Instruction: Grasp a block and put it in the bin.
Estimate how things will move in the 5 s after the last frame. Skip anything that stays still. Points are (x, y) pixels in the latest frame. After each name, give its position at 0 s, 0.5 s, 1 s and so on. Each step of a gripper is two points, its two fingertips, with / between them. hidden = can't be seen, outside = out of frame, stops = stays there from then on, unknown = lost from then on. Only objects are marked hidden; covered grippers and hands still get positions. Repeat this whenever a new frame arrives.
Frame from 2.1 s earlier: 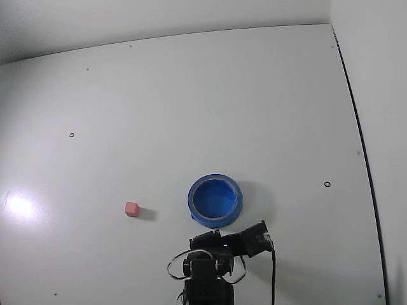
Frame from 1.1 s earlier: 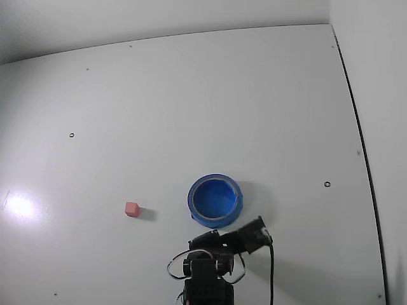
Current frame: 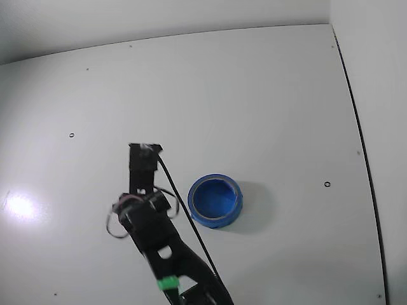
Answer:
black robot gripper: (124, 207)/(153, 210) (120, 198)/(148, 200) (123, 204)/(148, 205) (123, 208)/(144, 209) (125, 209)/(139, 208) (126, 207)/(138, 207) (139, 195)/(152, 198) (190, 190)/(202, 196) (197, 193)/(209, 200) (205, 196)/(216, 204) (207, 194)/(219, 208)

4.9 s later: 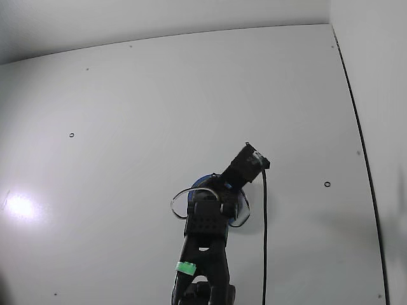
black robot gripper: (207, 195)/(220, 207) (208, 197)/(214, 217) (210, 227)/(212, 241) (210, 240)/(211, 248) (208, 240)/(209, 248) stops

